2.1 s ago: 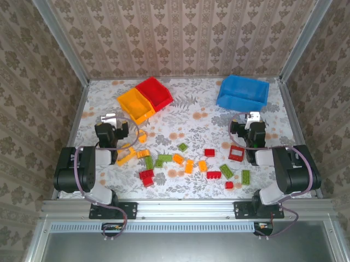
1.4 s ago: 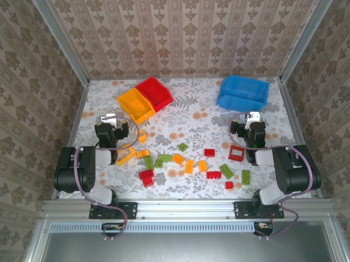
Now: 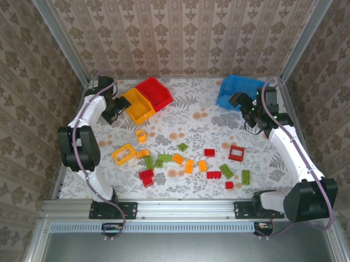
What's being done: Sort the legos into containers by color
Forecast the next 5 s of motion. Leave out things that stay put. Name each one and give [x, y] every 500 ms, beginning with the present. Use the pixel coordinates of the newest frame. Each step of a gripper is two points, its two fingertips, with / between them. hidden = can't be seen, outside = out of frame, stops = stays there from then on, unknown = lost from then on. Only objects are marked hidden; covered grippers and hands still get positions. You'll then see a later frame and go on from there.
yellow bin: [136, 106] [136, 106] [139, 106] [151, 115] [153, 121] [152, 112] stops
red bin: [155, 94] [155, 94] [157, 95] [174, 109] [176, 117] [177, 111] stops
blue bin: [243, 94] [243, 94] [243, 94] [243, 94] [236, 96] [224, 108] [208, 111] stops
orange lego basket with handle: [142, 136] [142, 136] [142, 136] [141, 139] [138, 142] stops
robot's left gripper: [115, 120]/[127, 109] [122, 118]/[130, 112] [129, 115]/[132, 113] [139, 120]/[141, 120] [140, 127]/[142, 126] [140, 116]/[142, 116] [141, 116]/[142, 116] [138, 116]/[143, 116] [128, 109]/[136, 108] [124, 119]/[134, 116] [136, 136]/[146, 134]
robot's right gripper: [233, 100]/[244, 114] [229, 98]/[239, 111] [238, 87]/[245, 102] [243, 91]/[247, 105] [246, 102]/[247, 105] [238, 106]/[240, 107] [221, 105]/[222, 105] [217, 102]/[224, 103] [219, 91]/[227, 93] [224, 103]/[233, 105] [224, 133]/[232, 135]

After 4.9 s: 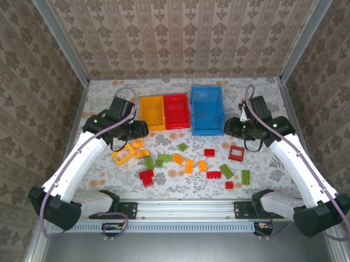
yellow lego window frame: [124, 154] [124, 154] [124, 154] [124, 154] [133, 144] [183, 113] [206, 111] [207, 114] [207, 117] [208, 120] [209, 123]
robot's left gripper: [135, 133]/[145, 131] [124, 155]/[134, 151] [110, 167]/[117, 159] [114, 162]/[117, 159] [116, 149]/[117, 149] [179, 111]/[180, 111] [196, 112]/[197, 112] [199, 117]/[200, 117] [198, 121]/[201, 121] [197, 121]/[204, 121] [200, 120]/[208, 119]
robot's right gripper: [226, 128]/[234, 131] [203, 146]/[212, 145] [176, 155]/[184, 150] [174, 154]/[182, 149] [178, 144]/[187, 140] [222, 114]/[233, 116] [234, 121]/[245, 126] [235, 124]/[246, 128] [236, 126]/[246, 131] [235, 127]/[246, 132] [234, 128]/[244, 133]

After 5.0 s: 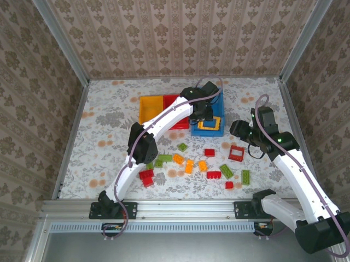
small red lego brick: [148, 182] [148, 182] [148, 182] [148, 182] [147, 182] [153, 146] [152, 116] [153, 120] stops
robot's left gripper: [200, 120]/[208, 119] [198, 114]/[206, 114] [140, 166]/[154, 165] [137, 186]/[155, 182] [144, 183]/[152, 181] [148, 142]/[156, 139] [147, 115]/[154, 114] [145, 119]/[156, 118] [145, 129]/[159, 127] [136, 147]/[150, 143] [135, 144]/[149, 140]
robot's right gripper: [234, 128]/[244, 132] [230, 128]/[240, 132] [185, 154]/[194, 148] [180, 162]/[188, 154] [181, 163]/[189, 155] [178, 141]/[187, 132] [182, 122]/[194, 117] [187, 126]/[199, 122] [179, 144]/[189, 140] [179, 150]/[189, 146] [174, 137]/[179, 135]

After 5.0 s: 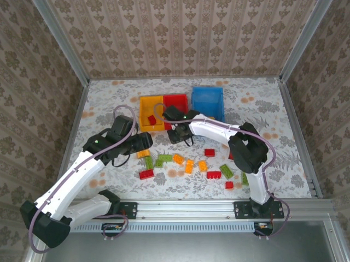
long red lego brick: [146, 174] [146, 174] [146, 174] [146, 174] [146, 174] [146, 174] hidden hidden [150, 108] [152, 112] hidden
robot's left gripper: [135, 145]/[149, 141] [136, 143]/[149, 139] [131, 156]/[145, 152] [131, 184]/[146, 173] [136, 181]/[154, 175] [142, 176]/[153, 174] [142, 139]/[153, 136] [142, 111]/[152, 108] [145, 110]/[156, 108] [145, 111]/[159, 108] [154, 122]/[169, 121]
robot's right gripper: [175, 139]/[180, 137] [170, 118]/[178, 116] [168, 121]/[179, 117] [165, 151]/[175, 142] [169, 159]/[178, 149] [169, 160]/[177, 150] [169, 136]/[179, 129] [169, 117]/[181, 113] [171, 115]/[183, 113] [175, 119]/[188, 116] [193, 157]/[206, 154]

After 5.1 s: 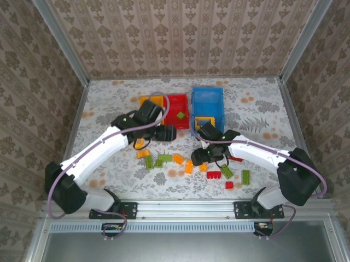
orange lego brick: [202, 166] [203, 165] [204, 165] hidden [205, 112] hidden [203, 108] stops
red lego window frame: [236, 153] [236, 153] [236, 153] [236, 153] [236, 153] [236, 153] [236, 153] [236, 153] [236, 154] [235, 155] [203, 134]
robot's left gripper: [158, 134]/[173, 134] [158, 145]/[172, 146] [159, 143]/[173, 145] [174, 129]/[187, 132] [187, 134]/[198, 139] [208, 138]/[215, 143] [227, 146]/[232, 149] [230, 149]/[236, 151] [226, 150]/[233, 153] [228, 153]/[231, 154] [220, 142]/[221, 143]
robot's right gripper: [195, 162]/[208, 158] [198, 167]/[207, 165] [202, 151]/[207, 150] [204, 113]/[209, 113] [200, 108]/[209, 108] [218, 106]/[227, 107] [256, 137]/[265, 142] [257, 142]/[266, 148] [256, 142]/[265, 148] [256, 142]/[264, 148] [254, 139]/[262, 144]

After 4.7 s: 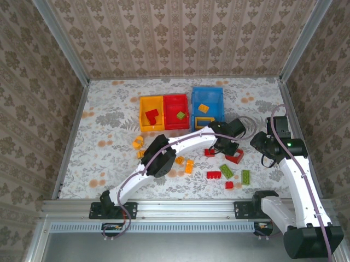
red lego window frame: [235, 156] [182, 120] [156, 100] [152, 102] hidden hidden hidden [153, 113] [153, 113] hidden hidden
robot's left gripper: [228, 152]/[230, 153] [195, 122]/[196, 122] [147, 99]/[148, 99] [145, 103]/[146, 103] [145, 104]/[150, 104] [149, 98]/[160, 98] [166, 131]/[177, 133] [141, 128]/[153, 127] [131, 138]/[143, 136] [130, 138]/[143, 136] [151, 130]/[163, 131]
robot's right gripper: [255, 142]/[263, 148] [243, 134]/[251, 137] [186, 127]/[194, 126] [183, 124]/[191, 122] [187, 121]/[195, 120] [202, 127]/[211, 127] [221, 151]/[233, 153] [191, 150]/[203, 147] [174, 164]/[184, 156] [177, 162]/[182, 157] [197, 120]/[203, 119]

